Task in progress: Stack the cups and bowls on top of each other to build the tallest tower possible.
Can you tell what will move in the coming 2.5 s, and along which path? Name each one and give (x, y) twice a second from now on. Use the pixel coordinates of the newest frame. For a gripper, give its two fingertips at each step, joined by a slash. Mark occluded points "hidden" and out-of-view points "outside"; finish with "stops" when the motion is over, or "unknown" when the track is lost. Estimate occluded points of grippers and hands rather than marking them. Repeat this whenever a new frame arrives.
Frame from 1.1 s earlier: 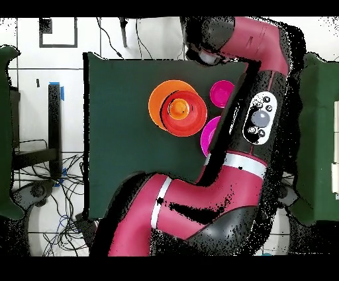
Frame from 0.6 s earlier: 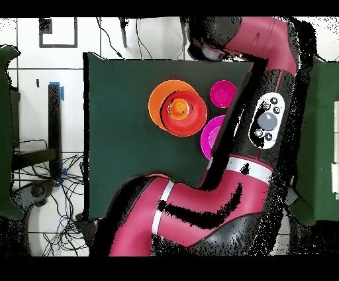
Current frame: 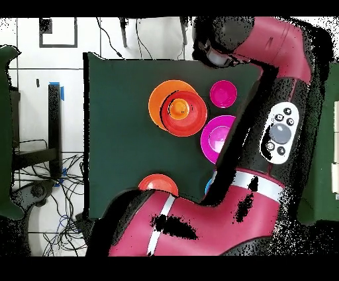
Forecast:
gripper: (216, 51)/(227, 57) (216, 70)/(226, 77) (214, 81)/(225, 87) (214, 83)/(224, 89) (214, 81)/(225, 87) (215, 79)/(225, 86)

